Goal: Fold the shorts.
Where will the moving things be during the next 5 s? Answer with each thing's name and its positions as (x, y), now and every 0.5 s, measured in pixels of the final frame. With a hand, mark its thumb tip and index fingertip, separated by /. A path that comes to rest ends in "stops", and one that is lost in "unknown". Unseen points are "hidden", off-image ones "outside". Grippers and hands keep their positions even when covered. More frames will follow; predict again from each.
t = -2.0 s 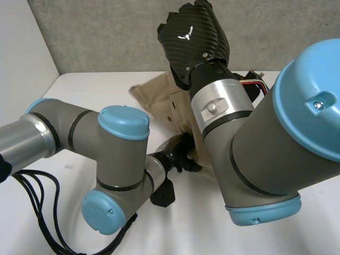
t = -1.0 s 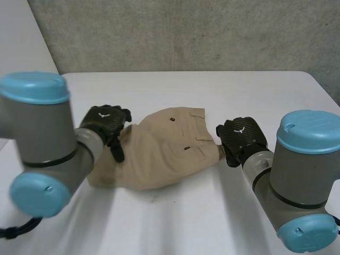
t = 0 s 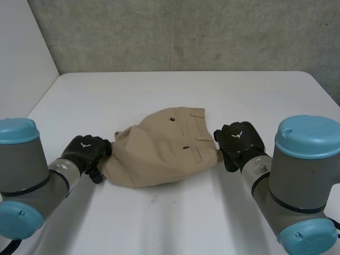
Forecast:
khaki shorts: (162, 150) (161, 152) (160, 154) (159, 155) (169, 164) (180, 174) (187, 164) (188, 169) (188, 169) (186, 167) (185, 161)
left robot hand: (99, 180)/(109, 154) (98, 173)/(106, 152) (97, 166)/(103, 150) (96, 159)/(100, 148) (101, 135)/(104, 123) (107, 111)/(108, 99) (121, 102)/(123, 79) (127, 141)/(131, 102) (131, 227)/(140, 205) (135, 215)/(140, 189) (129, 203)/(136, 170)
right robot hand: (226, 162)/(220, 148) (222, 166)/(216, 152) (218, 169)/(212, 157) (214, 173)/(208, 162) (225, 147)/(221, 135) (237, 121)/(234, 109) (242, 106)/(237, 85) (249, 146)/(234, 104) (269, 205)/(250, 179) (266, 199)/(253, 182) (260, 184)/(251, 171)

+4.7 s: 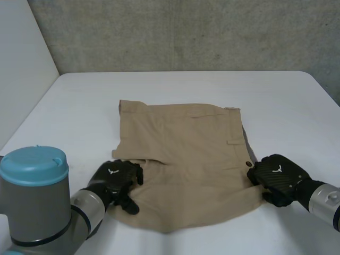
khaki shorts: (185, 166) (185, 159) (184, 154) (185, 155) (185, 154) (194, 174) (200, 175) (199, 164) (199, 158) (198, 152) (199, 151)
left robot hand: (136, 211)/(140, 182) (125, 197)/(133, 162) (119, 191)/(130, 152) (130, 207)/(136, 176) (121, 186)/(125, 171) (105, 214)/(114, 200) (118, 183)/(126, 170) (132, 146)/(139, 129) (137, 135)/(144, 114) (142, 124)/(149, 98) (136, 116)/(143, 86)
right robot hand: (265, 196)/(254, 183) (257, 177)/(250, 163) (252, 162)/(246, 148) (251, 168)/(244, 154) (256, 172)/(247, 156) (286, 206)/(269, 187) (288, 186)/(275, 168) (274, 153)/(266, 134) (261, 144)/(255, 120) (249, 135)/(245, 106) (260, 120)/(256, 81)

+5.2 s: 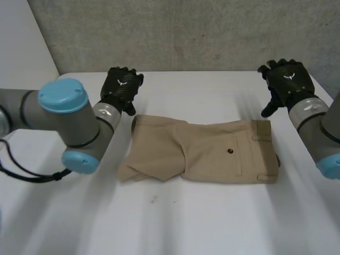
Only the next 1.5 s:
left robot hand: (133, 113)/(141, 81) (124, 181)/(132, 152) (120, 172)/(126, 153) (118, 167)/(122, 154)
right robot hand: (264, 114)/(260, 71) (270, 186)/(261, 155) (271, 176)/(265, 157) (271, 169)/(268, 159)

